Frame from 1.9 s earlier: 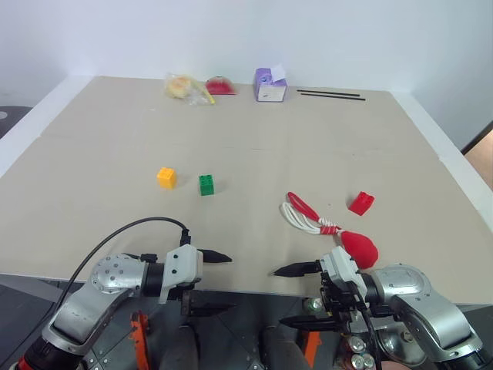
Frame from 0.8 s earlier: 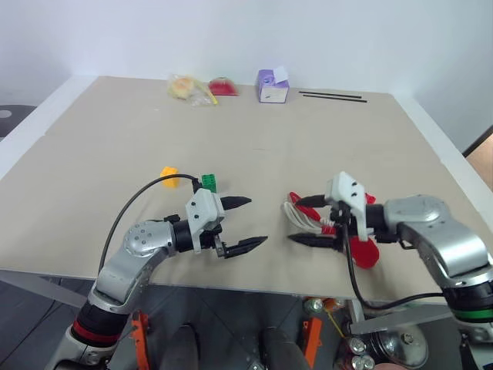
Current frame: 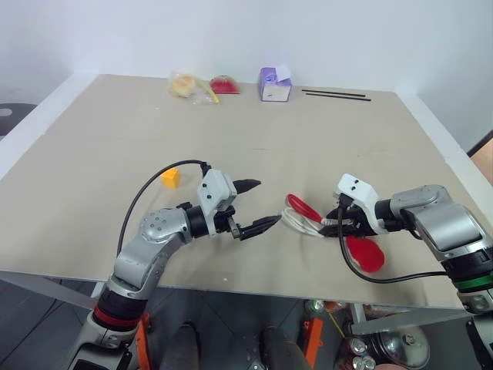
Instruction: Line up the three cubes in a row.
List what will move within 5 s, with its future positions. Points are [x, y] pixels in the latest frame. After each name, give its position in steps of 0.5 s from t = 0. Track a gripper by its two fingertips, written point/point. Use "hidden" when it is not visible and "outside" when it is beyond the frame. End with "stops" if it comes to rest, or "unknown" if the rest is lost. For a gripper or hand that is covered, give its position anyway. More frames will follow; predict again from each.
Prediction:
red and white cord bundle with red pouch: [336, 233] [334, 230] [374, 136] [412, 159] [418, 165] stops
red cube: hidden hidden [366, 205] [366, 205] [366, 205] [366, 205] [365, 201] [349, 187] [301, 207] [305, 222] [306, 228]
left gripper: [261, 183]/[282, 216] [261, 180]/[282, 214] [261, 171]/[282, 203] [263, 166]/[285, 198] [263, 169]/[283, 201] [263, 175]/[283, 209] [263, 177]/[283, 211] [258, 180]/[277, 214] [244, 190]/[255, 228] stops
right gripper: [325, 217]/[318, 232] [317, 209]/[314, 214] [388, 124]/[381, 133] [436, 140]/[426, 147] [438, 149]/[403, 142] [392, 179]/[357, 174] [374, 195]/[356, 192] [355, 183]/[341, 187] [303, 196]/[297, 213] [301, 209]/[302, 230] [297, 208]/[301, 238]

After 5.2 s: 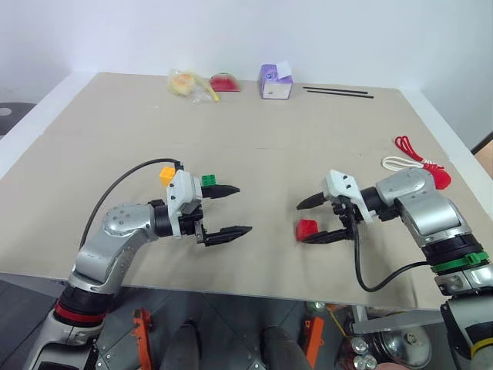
green cube: [208, 184] [208, 184] [208, 184] [208, 184] [207, 183] [235, 205] [251, 216] [257, 223] [257, 224] stops
left gripper: [240, 190]/[253, 227] [215, 179]/[242, 199] [190, 176]/[229, 181] [184, 184]/[224, 186] [196, 183]/[214, 184] [229, 200]/[241, 213] [247, 209]/[254, 226] [244, 209]/[254, 225] [220, 190]/[238, 204] [195, 171]/[222, 183] [172, 169]/[203, 177]
right gripper: [296, 208]/[301, 240] [284, 182]/[284, 213] [274, 166]/[270, 195] [270, 162]/[265, 191] [270, 162]/[265, 192] [294, 174]/[294, 207] [311, 177]/[308, 211] [309, 176]/[306, 210] [293, 162]/[286, 194] [278, 148]/[267, 177] [267, 142]/[254, 171]

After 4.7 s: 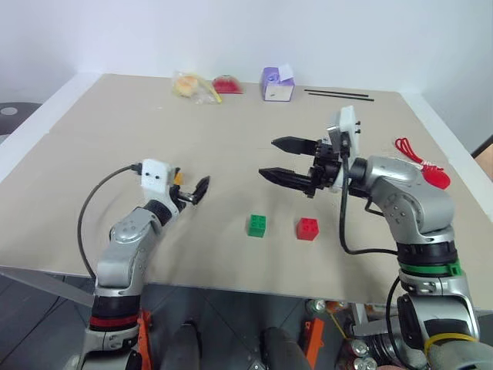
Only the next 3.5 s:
yellow cube: [169, 177] [169, 177] [169, 177] [186, 194] [203, 211] [211, 222] [209, 223] [207, 224]
left gripper: [179, 167]/[210, 176] [167, 170]/[198, 179] [158, 173]/[189, 183] [178, 189]/[199, 201] [198, 206]/[210, 219] [209, 216]/[215, 231] [211, 210]/[215, 230] [217, 187]/[223, 214]
right gripper: [271, 142]/[258, 170] [263, 143]/[250, 171] [257, 143]/[244, 172] [269, 157]/[260, 188] [281, 171]/[277, 205] [288, 179]/[287, 215] stops

